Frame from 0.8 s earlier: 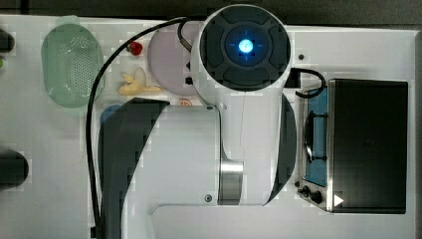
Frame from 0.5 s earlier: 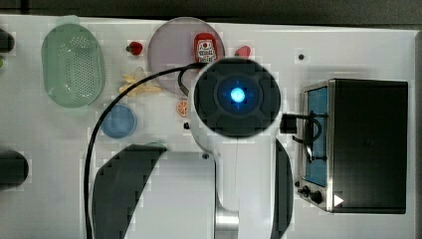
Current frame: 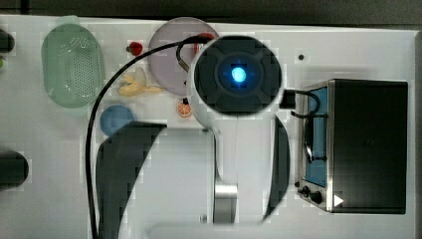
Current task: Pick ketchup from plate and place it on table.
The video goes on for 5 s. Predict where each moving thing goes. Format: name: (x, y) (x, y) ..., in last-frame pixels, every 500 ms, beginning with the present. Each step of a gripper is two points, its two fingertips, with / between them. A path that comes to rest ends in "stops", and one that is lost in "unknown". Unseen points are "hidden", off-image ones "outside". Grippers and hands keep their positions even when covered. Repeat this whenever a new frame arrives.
red ketchup bottle: (206, 52) hidden hidden hidden hidden hidden hidden hidden hidden hidden (224, 125)
gripper: (234, 126)/(203, 96) (225, 115)/(198, 90) (221, 103)/(194, 85) (223, 82)/(194, 73) (223, 77)/(196, 74) (218, 66)/(191, 64) (214, 58)/(195, 57) (213, 56)/(193, 54) (220, 70)/(197, 67) (241, 89)/(212, 83) (243, 133)/(221, 126)

